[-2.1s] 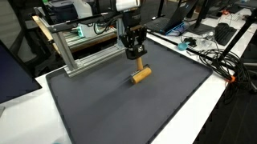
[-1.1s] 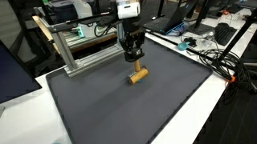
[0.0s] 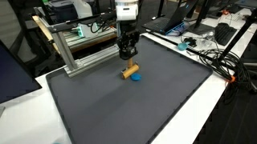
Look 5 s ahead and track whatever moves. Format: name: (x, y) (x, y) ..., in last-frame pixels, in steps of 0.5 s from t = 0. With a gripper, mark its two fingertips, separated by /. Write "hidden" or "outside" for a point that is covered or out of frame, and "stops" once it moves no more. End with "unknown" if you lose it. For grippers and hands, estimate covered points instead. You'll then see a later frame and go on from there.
wooden hand roller: (130, 69) (134, 65) (134, 64) (133, 65) (133, 67) (134, 69) (135, 70) (136, 71) (137, 71) (138, 72) (142, 76)
gripper: (126, 55)/(132, 52) (129, 48)/(136, 44) (127, 47)/(134, 44) (127, 48)/(133, 44) (127, 49)/(133, 46) (129, 54)/(135, 51) (131, 55)/(137, 52) (133, 55)/(138, 52) (134, 56)/(140, 53) (134, 57)/(140, 54) (137, 62)/(144, 59)

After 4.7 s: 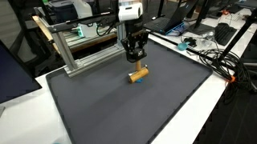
wooden hand roller: (139, 72) (144, 78) (141, 67) (138, 65) (134, 66) (134, 65) (135, 63) (136, 65) (138, 68) (139, 72) (137, 71)
gripper: (134, 58)/(141, 54) (138, 62)/(145, 59) (133, 48)/(141, 44) (131, 43)/(138, 39) (126, 47)/(133, 45) (127, 46)/(134, 43) (129, 45)/(135, 42) (128, 48)/(134, 45) (132, 51)/(138, 48) (134, 57)/(140, 54) (133, 56)/(139, 53)

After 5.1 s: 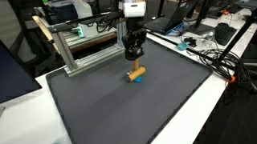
wooden hand roller: (136, 71) (135, 71) (135, 70) (134, 70) (135, 67) (136, 65) (134, 67) (133, 70) (134, 70) (136, 71) (136, 72)
gripper: (132, 56)/(138, 53) (132, 56)/(138, 53) (131, 56)/(137, 53) (131, 56)/(137, 53) (129, 55)/(135, 53) (130, 46)/(137, 43) (129, 50)/(136, 48) (129, 55)/(135, 52) (130, 55)/(137, 52) (132, 56)/(139, 53) (133, 57)/(139, 53)

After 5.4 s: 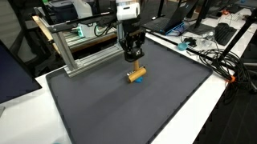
wooden hand roller: (137, 72) (140, 75) (144, 78) (142, 71) (139, 64) (135, 66) (135, 69) (137, 70) (139, 72) (140, 72) (138, 69)
gripper: (132, 58)/(138, 54) (133, 58)/(139, 55) (138, 62)/(145, 59) (136, 50)/(144, 46) (132, 48)/(138, 44) (129, 51)/(135, 47) (130, 55)/(136, 51) (132, 55)/(138, 52) (134, 56)/(140, 53) (135, 57)/(141, 54) (135, 54)/(141, 51)

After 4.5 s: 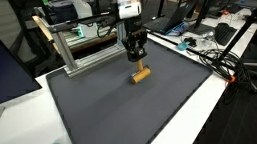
wooden hand roller: (141, 72) (138, 69) (135, 66) (136, 71) (137, 72) (140, 69) (142, 66) (142, 62) (137, 63) (134, 66) (137, 69)
gripper: (135, 57)/(141, 54) (134, 54)/(141, 50) (128, 49)/(135, 46) (130, 56)/(136, 53) (132, 57)/(138, 54) (134, 59)/(141, 55) (137, 52)/(145, 47) (133, 43)/(139, 39) (129, 46)/(132, 42) (129, 51)/(131, 46) (133, 55)/(134, 51)

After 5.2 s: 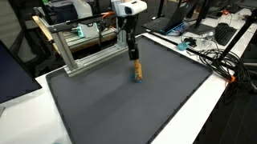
wooden hand roller: (138, 70) (137, 71) (133, 72) (133, 72) (135, 72) (136, 72) (138, 72) (140, 72) (143, 72) (146, 72) (142, 76)
gripper: (134, 55)/(134, 51) (133, 57)/(133, 52) (130, 57)/(130, 53) (129, 57)/(130, 53) (129, 56)/(129, 51) (131, 58)/(132, 53) (133, 58)/(133, 53) (135, 58)/(135, 53) (138, 59)/(138, 54) (140, 55)/(141, 50) (135, 60)/(139, 55)

